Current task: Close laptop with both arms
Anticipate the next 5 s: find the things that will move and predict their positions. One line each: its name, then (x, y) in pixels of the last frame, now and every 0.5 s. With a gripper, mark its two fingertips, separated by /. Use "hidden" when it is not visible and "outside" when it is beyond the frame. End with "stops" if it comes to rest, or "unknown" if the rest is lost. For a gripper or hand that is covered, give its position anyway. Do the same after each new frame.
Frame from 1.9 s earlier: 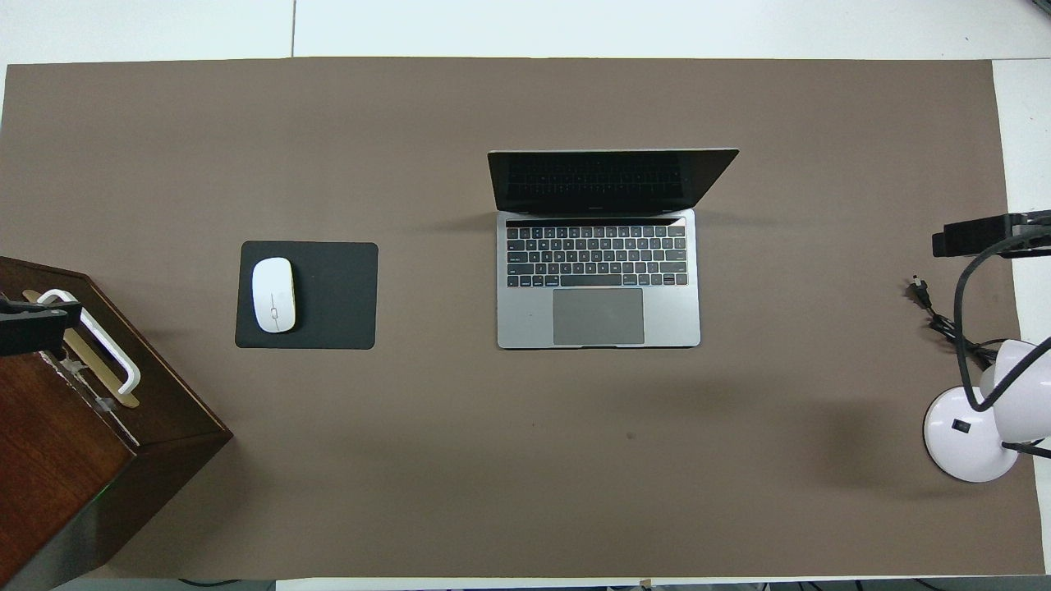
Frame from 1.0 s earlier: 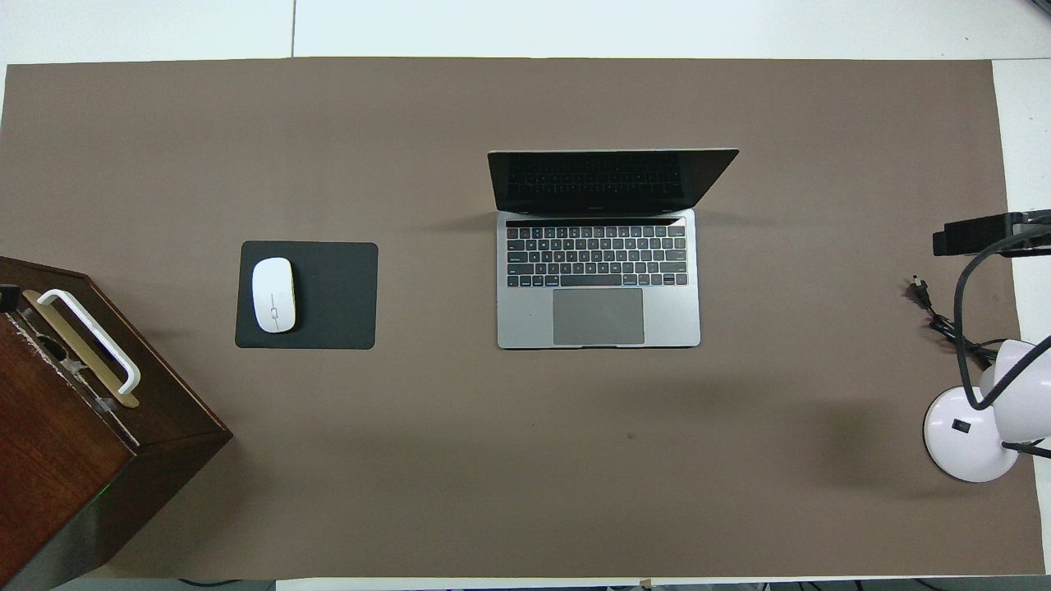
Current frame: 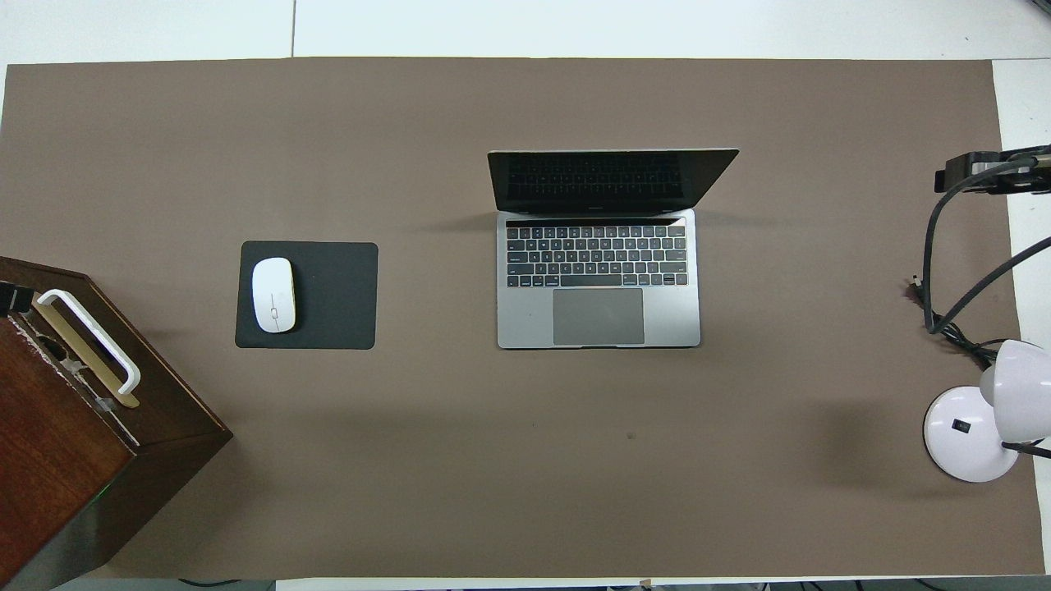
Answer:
robot's left gripper: (16, 298)/outside (17, 301)/outside (18, 305)/outside (21, 306)/outside (23, 307)/outside (23, 307)/outside (0, 302)/outside (1, 287)/(0, 287) (104, 268)/(104, 268) (139, 252)/(138, 252) (169, 243)/(168, 243)
robot's right gripper: (978, 180)/(940, 180) (974, 179)/(935, 179) (987, 180)/(920, 179) (989, 178)/(900, 179) (966, 168)/(879, 172) (895, 158)/(812, 161) (886, 155)/(804, 158) (881, 144)/(821, 145) (880, 123)/(879, 123) (898, 89)/(897, 89) (850, 85)/(849, 85)

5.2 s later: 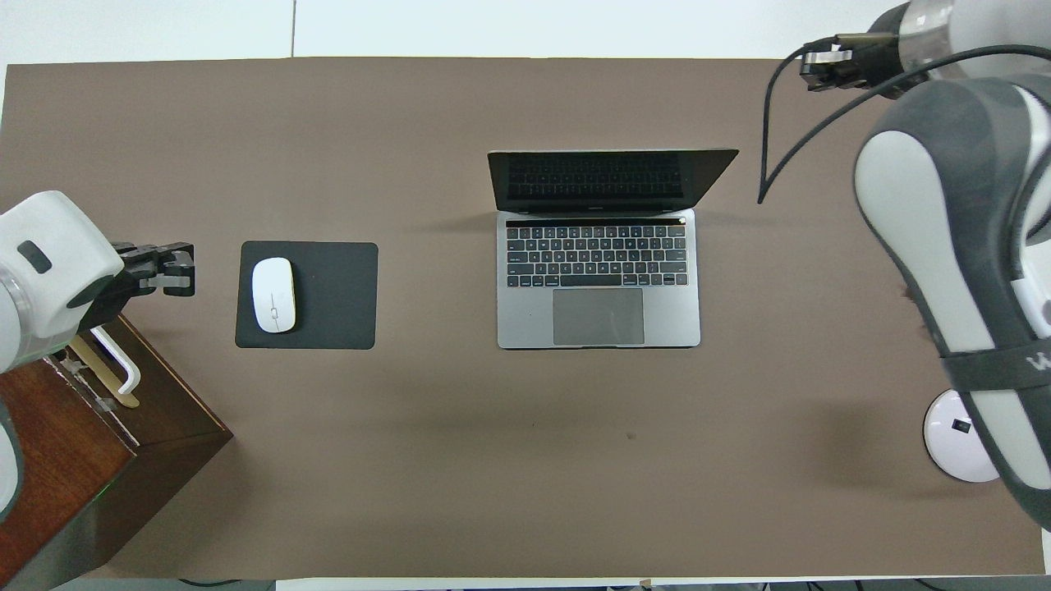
robot's left gripper: (183, 250)/(182, 250) (236, 264)/(235, 264) (290, 280)/(289, 280) (355, 298)/(354, 298) (409, 284)/(408, 284) (440, 274)/(439, 274) (453, 275)/(452, 274) (474, 281)/(473, 281) (490, 291)/(489, 290) (502, 301)/(502, 300) (504, 304)/(503, 304)
robot's right gripper: (818, 81)/(817, 81) (730, 74)/(730, 74) (666, 85)/(665, 85) (639, 93)/(638, 93) (651, 84)/(650, 84) (652, 88)/(651, 88) (642, 114)/(641, 113) (636, 143)/(635, 143) (633, 147)/(633, 147) stops

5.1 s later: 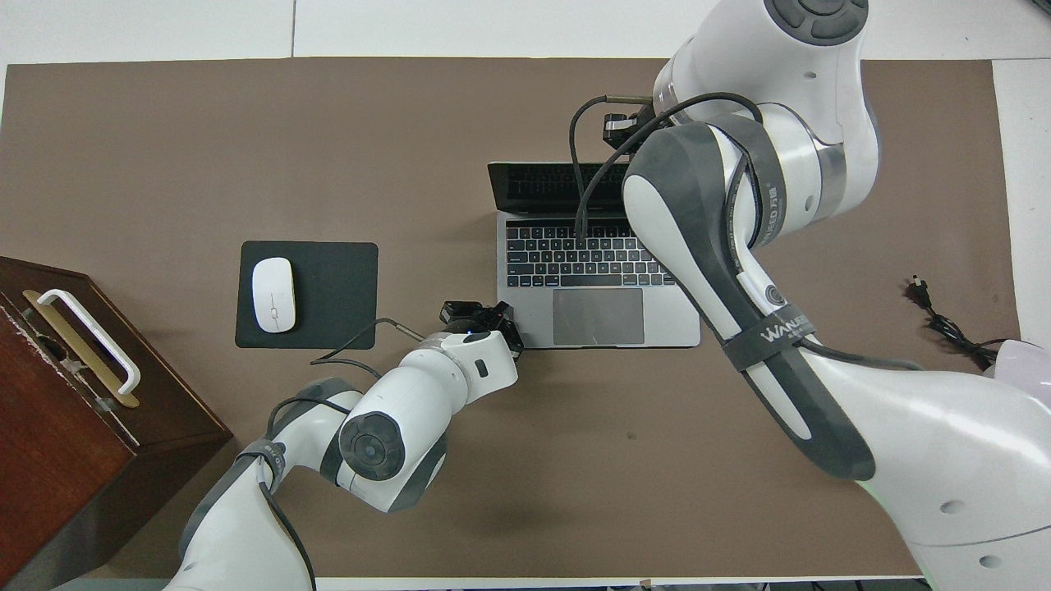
silver laptop: (604, 253) (603, 266) (603, 275) stops
robot's right gripper: (634, 156)/(634, 156) (630, 181)/(630, 181) (630, 200)/(630, 200) (628, 226)/(627, 226) (633, 252)/(632, 252) (635, 263)/(635, 263) (634, 269)/(633, 269) (632, 273)/(631, 273) stops

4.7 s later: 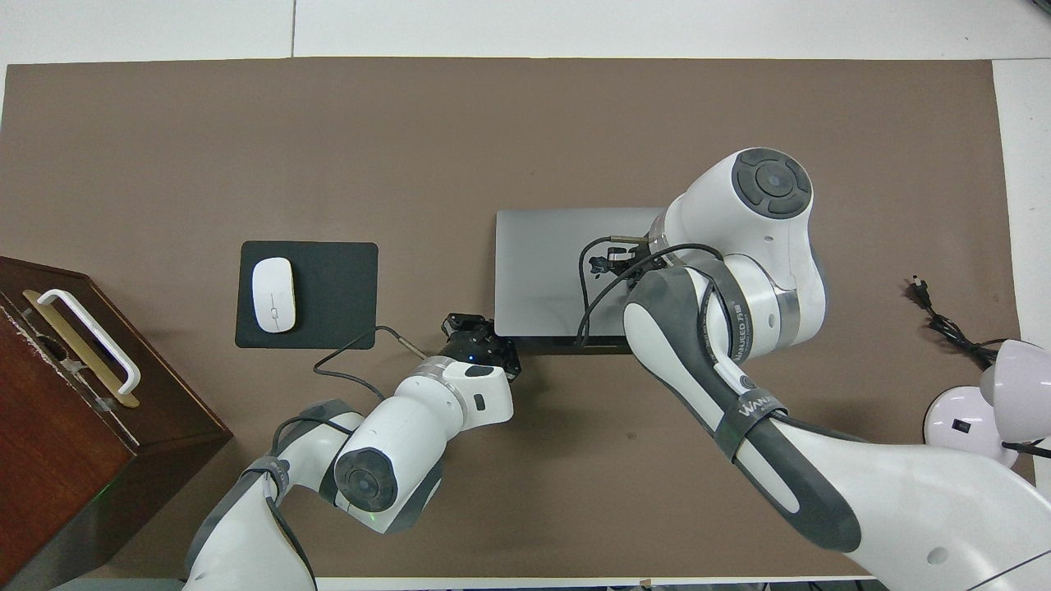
robot's left gripper: (505, 318)/(504, 317) (505, 318)/(504, 317) (505, 318)/(504, 317) (505, 318)/(504, 317) (505, 318)/(504, 317) (505, 318)/(504, 317) (505, 318)/(504, 317) (505, 318)/(504, 317) (505, 318)/(504, 317) (504, 317)/(504, 317) (473, 323)/(473, 323)
robot's right gripper: (632, 279)/(631, 279) (632, 281)/(632, 281) (632, 281)/(632, 281) (632, 281)/(632, 280) (632, 276)/(631, 276) (646, 256)/(646, 256) (665, 235)/(664, 235) (700, 211)/(696, 211) (756, 197)/(702, 193) (785, 190)/(713, 187) (830, 200)/(752, 204)

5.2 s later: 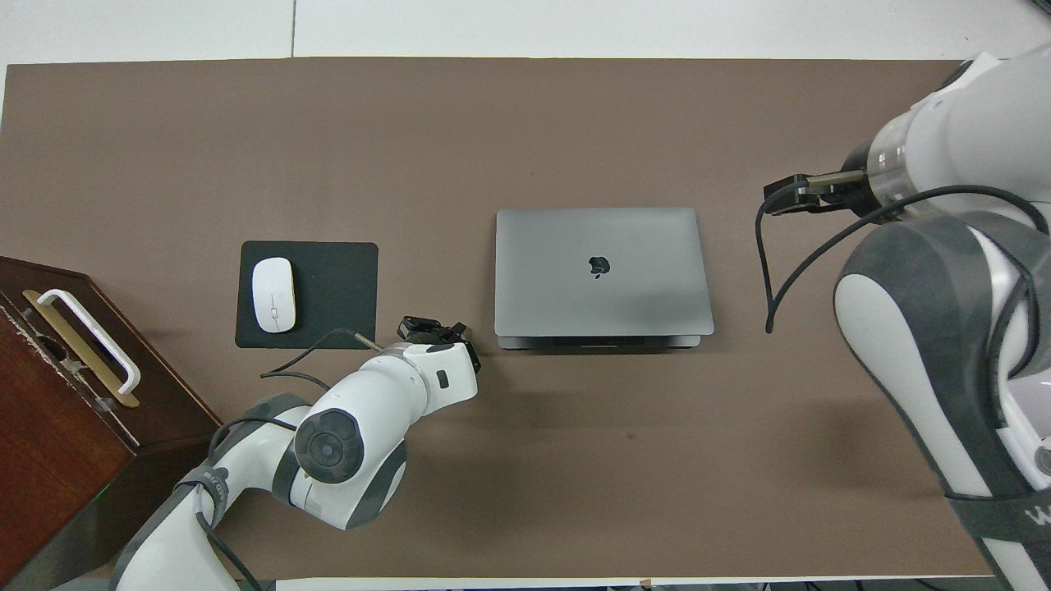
robot's left gripper: (460, 326)/(460, 326) (439, 333)/(439, 333) (433, 334)/(432, 334) (423, 324)/(422, 324) (383, 309)/(383, 309) (330, 304)/(329, 304) (284, 302)/(258, 295) (216, 289)/(133, 275) (154, 282)/(63, 271) (121, 271)/(26, 263) (99, 263)/(3, 257)
robot's right gripper: (857, 200)/(776, 205) (934, 197)/(847, 205) (953, 204)/(863, 212) (980, 202)/(888, 211) (989, 208)/(896, 216) (990, 221)/(901, 225) (988, 231)/(900, 234) stops

